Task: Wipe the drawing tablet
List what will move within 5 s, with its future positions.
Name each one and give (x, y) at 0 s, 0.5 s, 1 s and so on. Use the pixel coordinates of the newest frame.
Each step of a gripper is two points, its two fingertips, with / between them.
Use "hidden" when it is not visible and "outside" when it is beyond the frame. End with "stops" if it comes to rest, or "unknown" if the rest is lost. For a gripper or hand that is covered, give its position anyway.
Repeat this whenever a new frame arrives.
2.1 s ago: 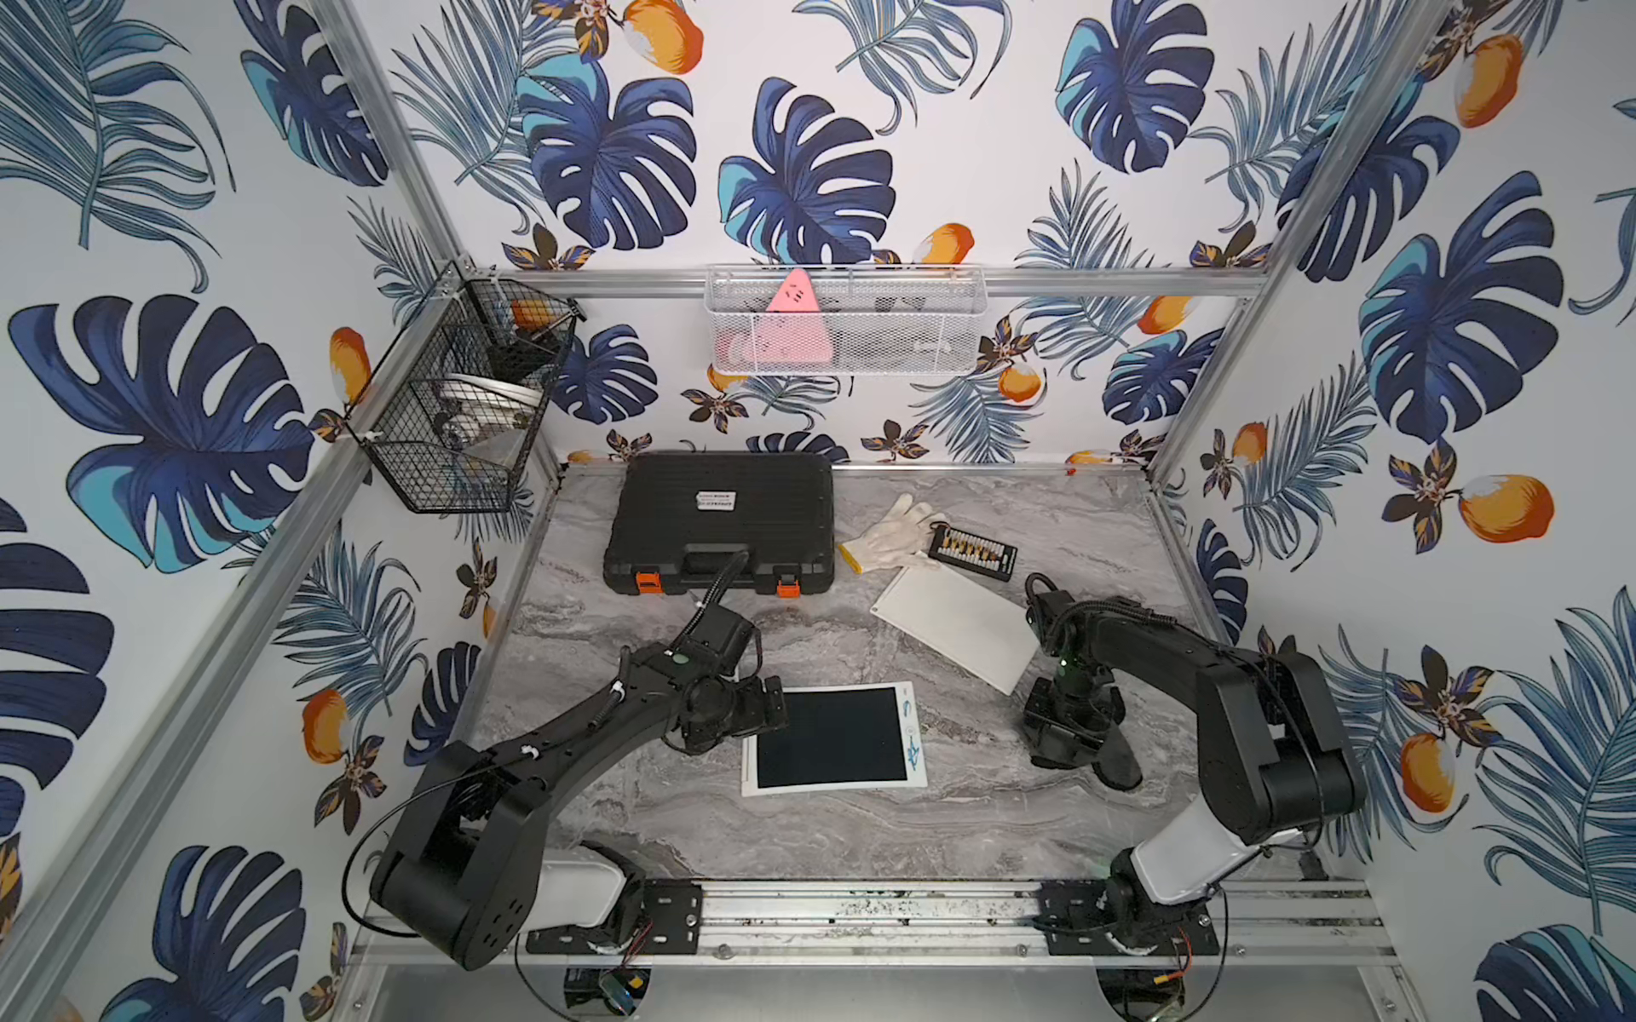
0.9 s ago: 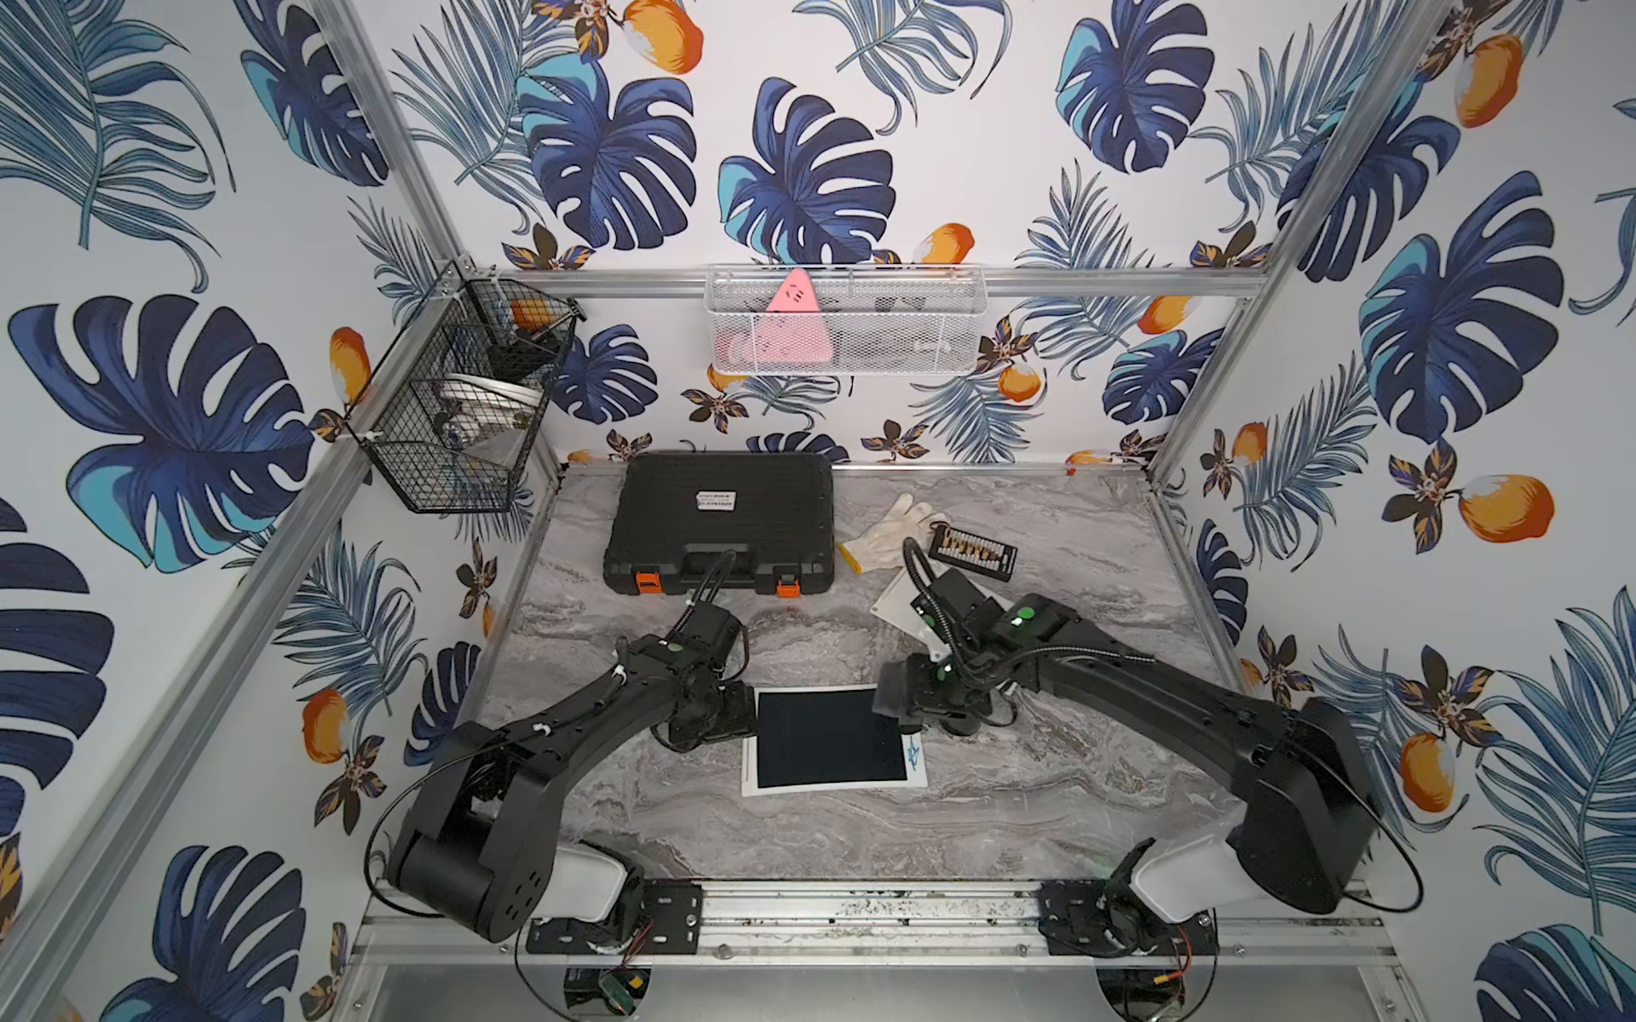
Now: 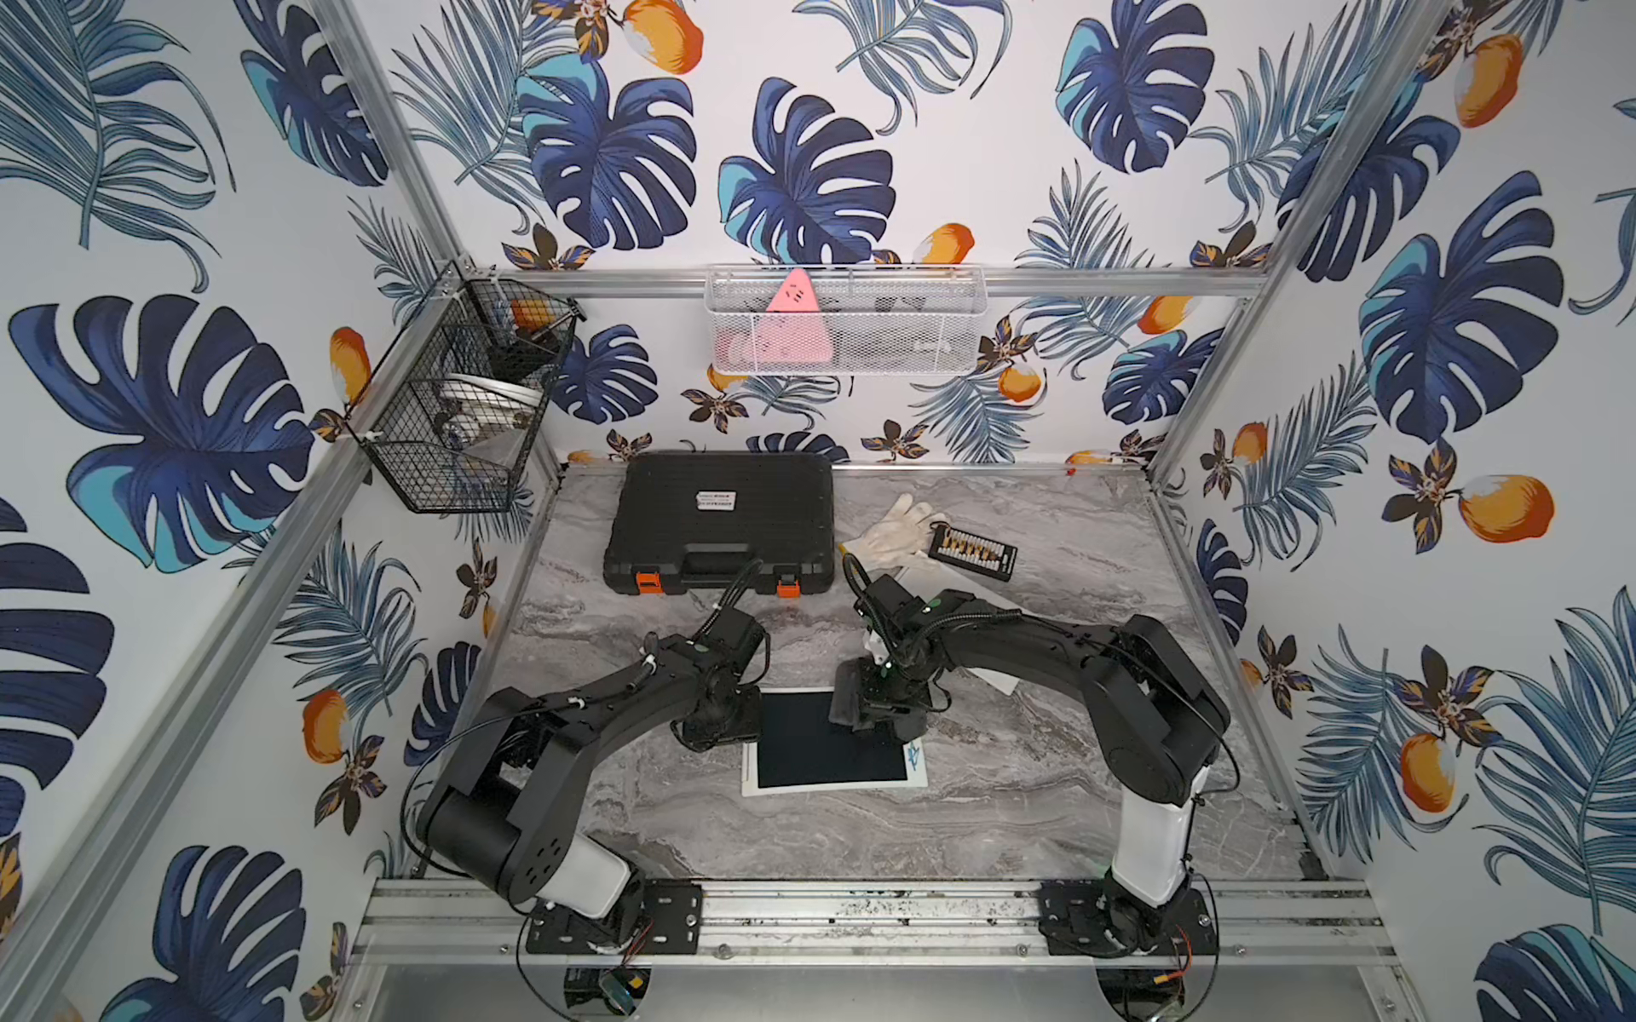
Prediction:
dark grey cloth: (877, 700) (885, 694) (896, 691) (906, 689) (906, 691) (910, 694) (942, 686) (910, 689) (886, 690) (932, 702) (913, 727)
robot's right gripper: (862, 718)/(866, 718) (880, 706)/(884, 706) (859, 703)/(863, 703) (852, 715)/(856, 714) (907, 715)/(911, 715) (922, 713)/(926, 713) (897, 709)/(902, 709) (877, 709)/(881, 708) (883, 702)/(888, 701) (921, 733)/(926, 732) (918, 752)/(923, 752)

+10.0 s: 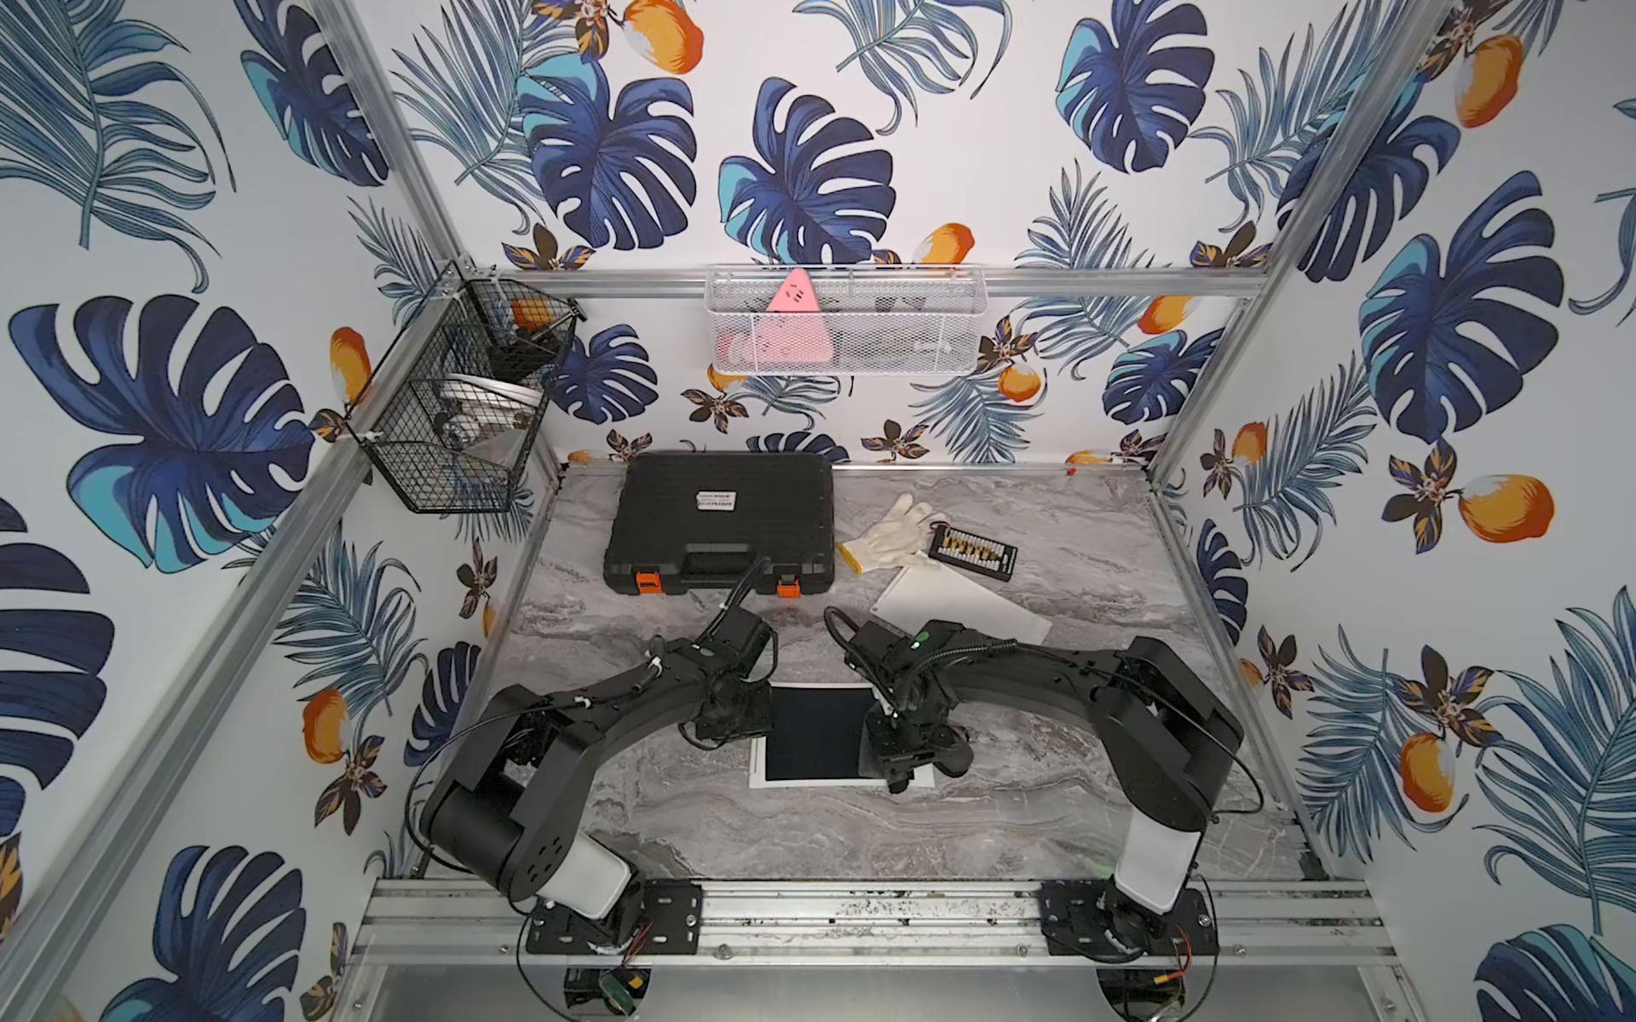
dark grey cloth: (915, 744) (922, 739) (935, 745) (942, 721) (889, 721) (941, 736) (971, 746) (951, 739) (932, 709) (858, 699) (836, 695)
robot's left gripper: (743, 735)/(759, 732) (743, 735)/(760, 732) (743, 735)/(760, 731) (743, 735)/(760, 731) (748, 729)/(764, 726) (764, 705)/(779, 702) (767, 702)/(782, 699) (757, 716)/(773, 714) (752, 734)/(768, 732) (767, 725)/(780, 723) (769, 722)/(779, 720)
robot's right gripper: (896, 769)/(901, 768) (884, 762)/(889, 761) (902, 776)/(907, 776) (890, 740)/(894, 740) (871, 739)/(875, 738) (919, 759)/(923, 758) (947, 771)/(951, 771) (929, 743)/(934, 743) (912, 718)/(917, 718) (829, 721)/(833, 721) (795, 713)/(799, 713)

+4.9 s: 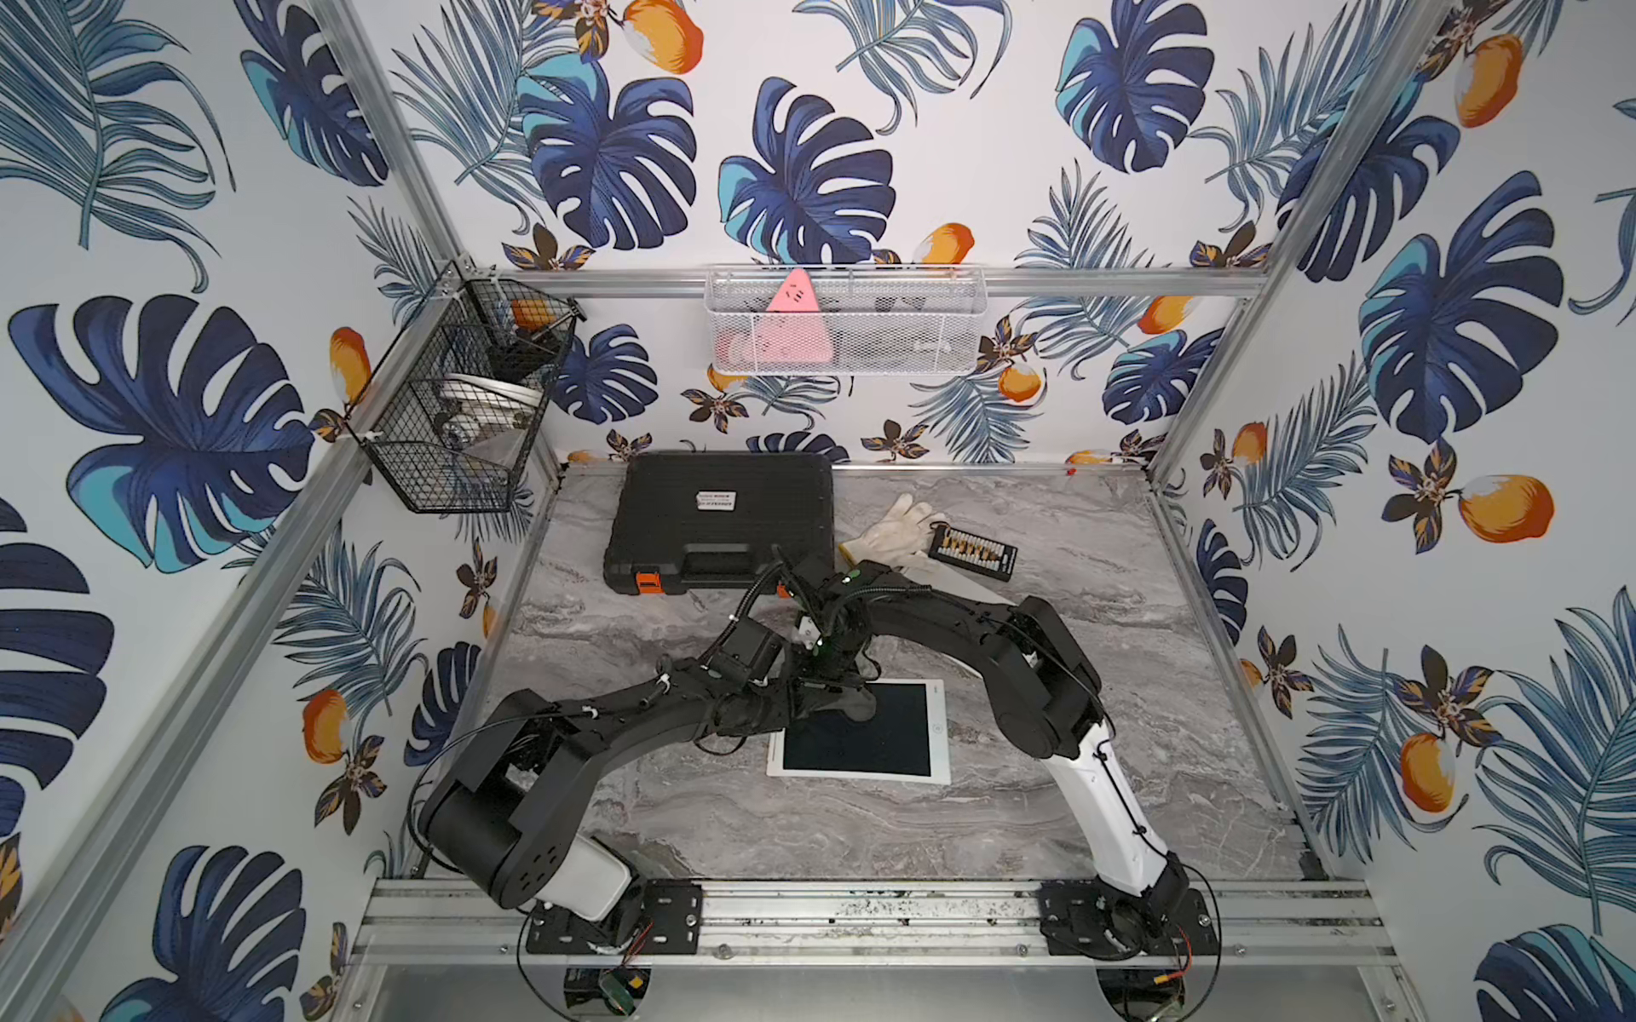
dark grey cloth: (826, 692) (877, 705) (883, 719) (897, 729) (867, 742) (832, 752) (837, 755) (872, 749) (977, 740) (1046, 731) (1062, 719)
robot's right gripper: (795, 713)/(799, 713) (831, 710)/(836, 711) (910, 741)/(914, 741) (831, 730)/(836, 731) (854, 771)/(859, 771) (797, 769)/(801, 771) (859, 758)/(863, 761) (808, 749)/(811, 752) (956, 736)/(959, 740) (958, 742)/(962, 745) (1029, 713)/(1053, 731)

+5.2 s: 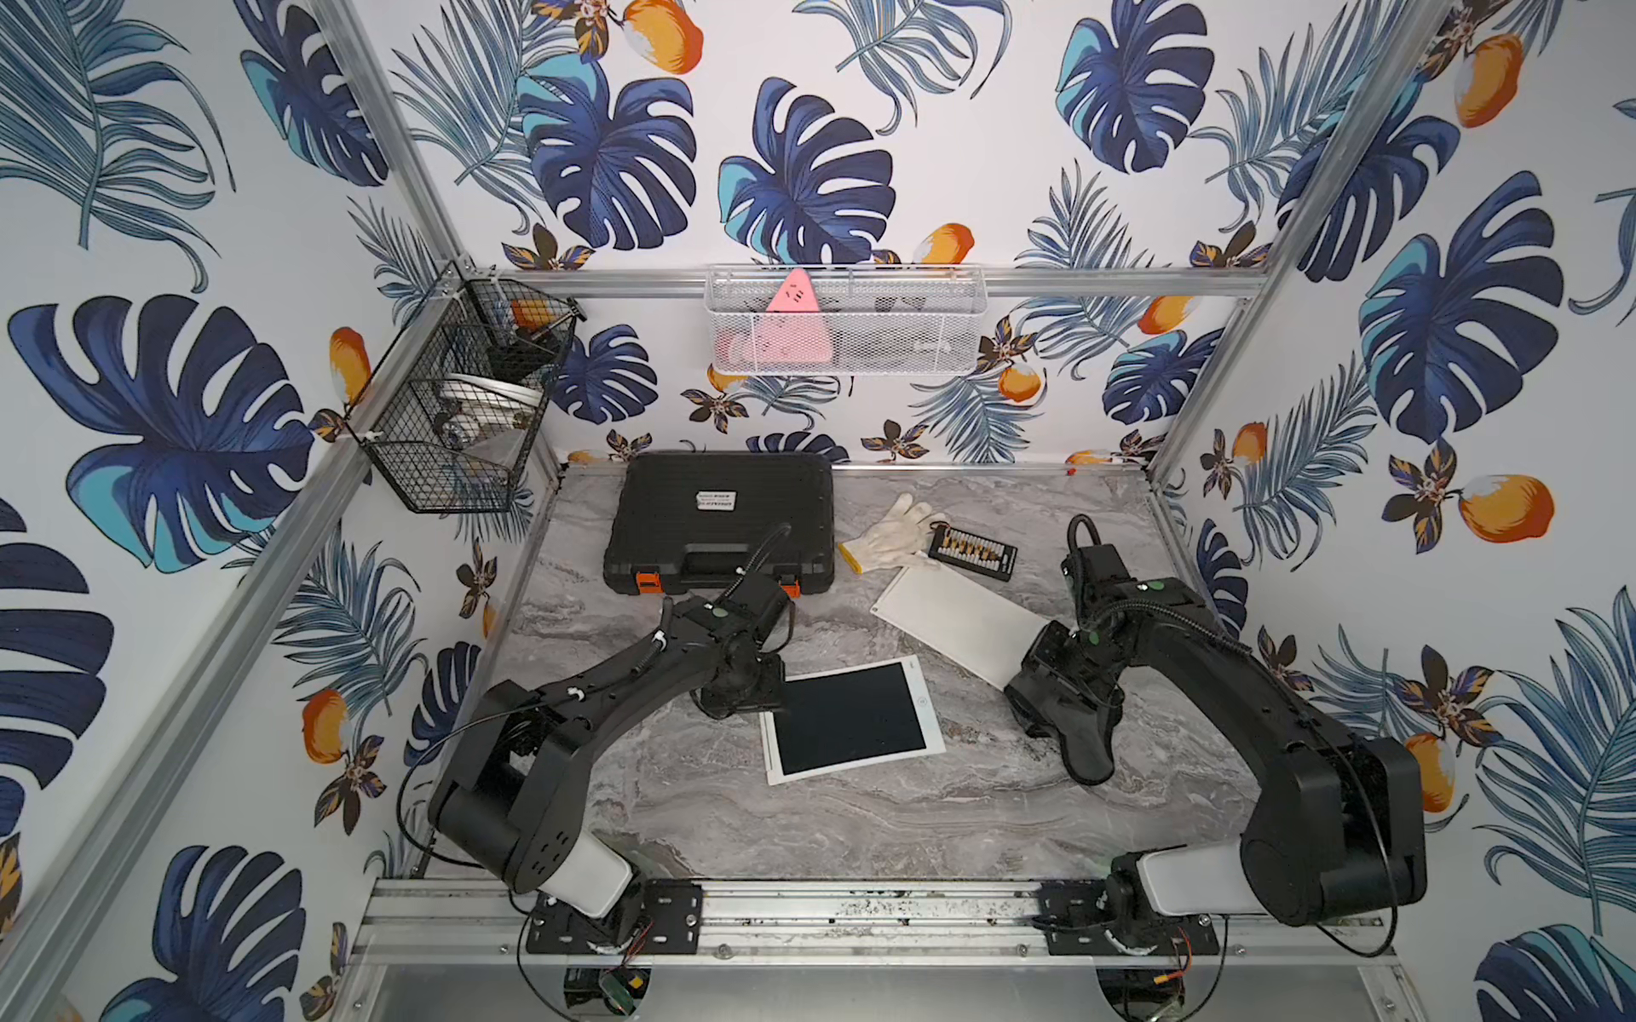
robot's left gripper: (736, 703)/(775, 698) (731, 709)/(776, 697) (730, 726)/(773, 713) (743, 739)/(795, 709) (752, 745)/(801, 710) (744, 748)/(790, 710) (746, 747)/(792, 708) (749, 745)/(795, 705) (734, 746)/(785, 710) stops
robot's right gripper: (1022, 673)/(1058, 700) (1034, 643)/(1069, 661) (1041, 680)/(1060, 691) (909, 684)/(943, 702) (896, 691)/(923, 710) (893, 695)/(911, 715) (890, 671)/(911, 686) (861, 653)/(887, 657) (886, 698)/(901, 713) (893, 688)/(900, 699) (891, 701)/(897, 708)

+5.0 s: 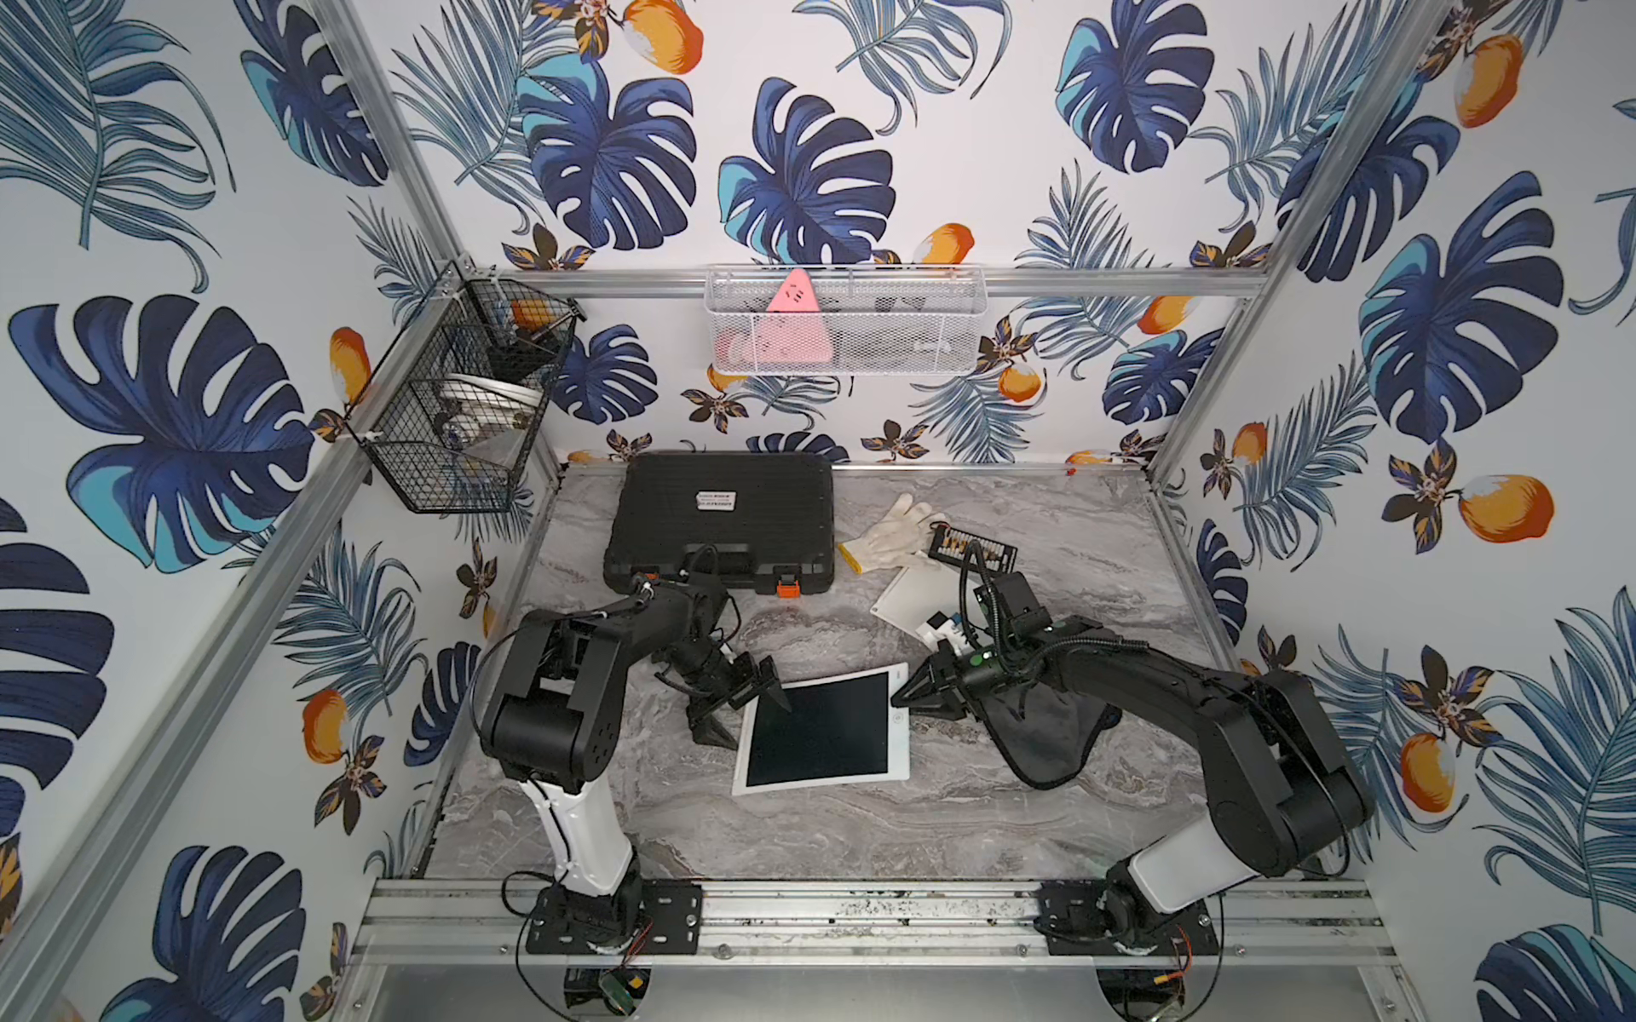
white-framed drawing tablet: (823, 731) (823, 736) (831, 736) (866, 670) (871, 649) (814, 684) (787, 713) (794, 720) stops
robot's left gripper: (734, 747)/(786, 710) (735, 748)/(786, 710) (735, 743)/(786, 706) (726, 634)/(776, 603) (742, 616)/(790, 580) (712, 614)/(765, 577) (714, 664)/(768, 630) (710, 676)/(766, 647) (721, 653)/(776, 634) (723, 668)/(777, 653) (714, 686)/(769, 669)
robot's right gripper: (891, 701)/(897, 708) (886, 721)/(891, 725) (893, 720)/(895, 721) (919, 669)/(922, 669) (914, 675)/(918, 672) (860, 721)/(861, 717) (835, 747)/(834, 744) (859, 774)/(859, 744) (866, 732)/(925, 693) (872, 731)/(925, 772) (839, 699)/(882, 746)

